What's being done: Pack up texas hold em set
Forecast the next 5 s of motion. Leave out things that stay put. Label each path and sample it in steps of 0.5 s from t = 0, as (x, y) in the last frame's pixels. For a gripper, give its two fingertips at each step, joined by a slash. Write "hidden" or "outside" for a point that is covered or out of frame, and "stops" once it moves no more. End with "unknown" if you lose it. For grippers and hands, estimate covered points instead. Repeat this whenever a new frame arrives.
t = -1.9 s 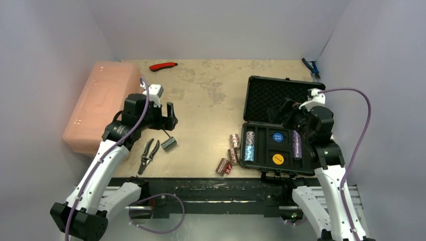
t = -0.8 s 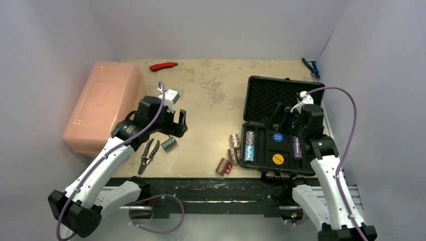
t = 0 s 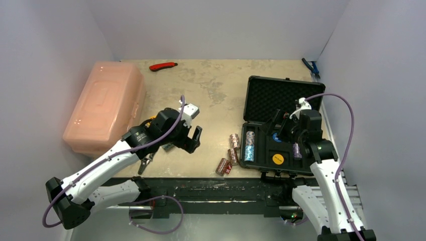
robot's left gripper: (185, 135)/(200, 144) (196, 147)/(211, 157) (203, 156)/(218, 165) (211, 159)/(225, 168) (212, 161)/(226, 170) (214, 162)/(227, 171) (215, 164)/(226, 171) (216, 164)/(225, 170) (218, 165)/(224, 168) (217, 164)/(223, 168) (216, 157)/(222, 161)

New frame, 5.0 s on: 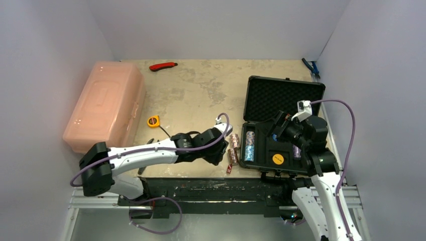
red-brown poker chip stack: hidden (218, 152) (227, 151) (237, 142) (243, 130) (247, 120) (249, 115) (252, 113) (255, 112) (255, 113) (255, 124)
robot's left gripper: (216, 156)/(222, 160) (214, 155)/(219, 159) (222, 158)/(225, 163) (236, 148)/(238, 153) (241, 134)/(243, 139) (246, 125)/(248, 130) (248, 120)/(251, 125) (252, 119)/(255, 123) (255, 117)/(258, 120) (256, 116)/(260, 120) (251, 114)/(259, 121)
robot's right gripper: (256, 123)/(269, 127) (255, 118)/(265, 120) (252, 124)/(258, 118) (254, 125)/(257, 115) (257, 125)/(257, 115) (255, 119)/(256, 112) (254, 114)/(256, 109) (254, 110)/(256, 109) (254, 107)/(257, 107) (255, 107)/(258, 107) (257, 111)/(260, 112)

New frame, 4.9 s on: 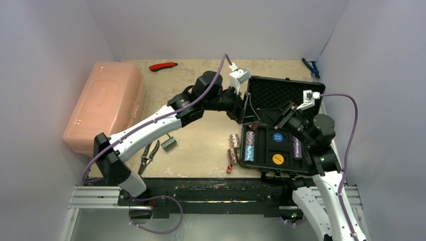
red-brown poker chip stack: (254, 124) (256, 124) (259, 123) (261, 123) (263, 125) (262, 124) (261, 126) (262, 132) stops
robot's left gripper: (253, 114)/(260, 120) (240, 112)/(253, 123) (203, 101)/(221, 113) (174, 100)/(194, 107) (148, 95)/(172, 98) (142, 96)/(166, 98) (142, 96)/(166, 98) (143, 96)/(167, 98) stops
robot's right gripper: (257, 110)/(260, 111) (258, 113)/(262, 115) (259, 112)/(264, 114) (261, 111)/(268, 114) (262, 114)/(269, 117) (259, 115)/(267, 117) (259, 117)/(266, 119) (259, 127)/(267, 128) (259, 129)/(267, 130) (254, 122)/(270, 124) (258, 121)/(270, 123)

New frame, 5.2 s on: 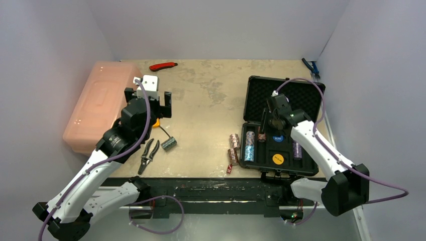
robot's right gripper: (260, 132)/(267, 133) (256, 147)/(258, 148) (256, 146)/(257, 146) (257, 146)/(257, 146) (261, 142)/(263, 143) (262, 142)/(263, 142) (265, 143)/(265, 143) (262, 138)/(268, 139) (252, 124)/(264, 127) (231, 123)/(244, 124) (227, 130)/(238, 129)

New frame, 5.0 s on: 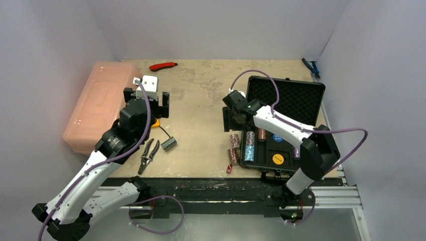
brown-and-white poker chip stack: (234, 140) (234, 140) (234, 141) (235, 142) (232, 136) (231, 127) (241, 124) (253, 132) (262, 137) (268, 143) (268, 149)
robot's right gripper: (227, 130)/(238, 129) (227, 135)/(238, 134) (229, 138)/(238, 137) (230, 140)/(238, 139) (228, 138)/(236, 137) (225, 120)/(233, 119) (235, 115)/(244, 115) (249, 123)/(258, 123) (260, 127)/(269, 128) (265, 132)/(274, 134) (266, 141)/(274, 143)

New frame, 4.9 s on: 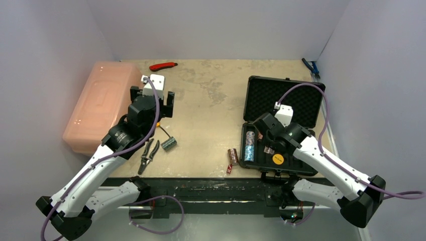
robot's right gripper: (267, 139)/(275, 141) (263, 143)/(271, 146) (259, 143)/(267, 145) (260, 143)/(268, 145) (260, 142)/(268, 144) (259, 142)/(268, 144) (255, 140)/(271, 144) (257, 146)/(272, 151) (260, 133)/(275, 140) (256, 132)/(273, 137) (254, 130)/(271, 134)

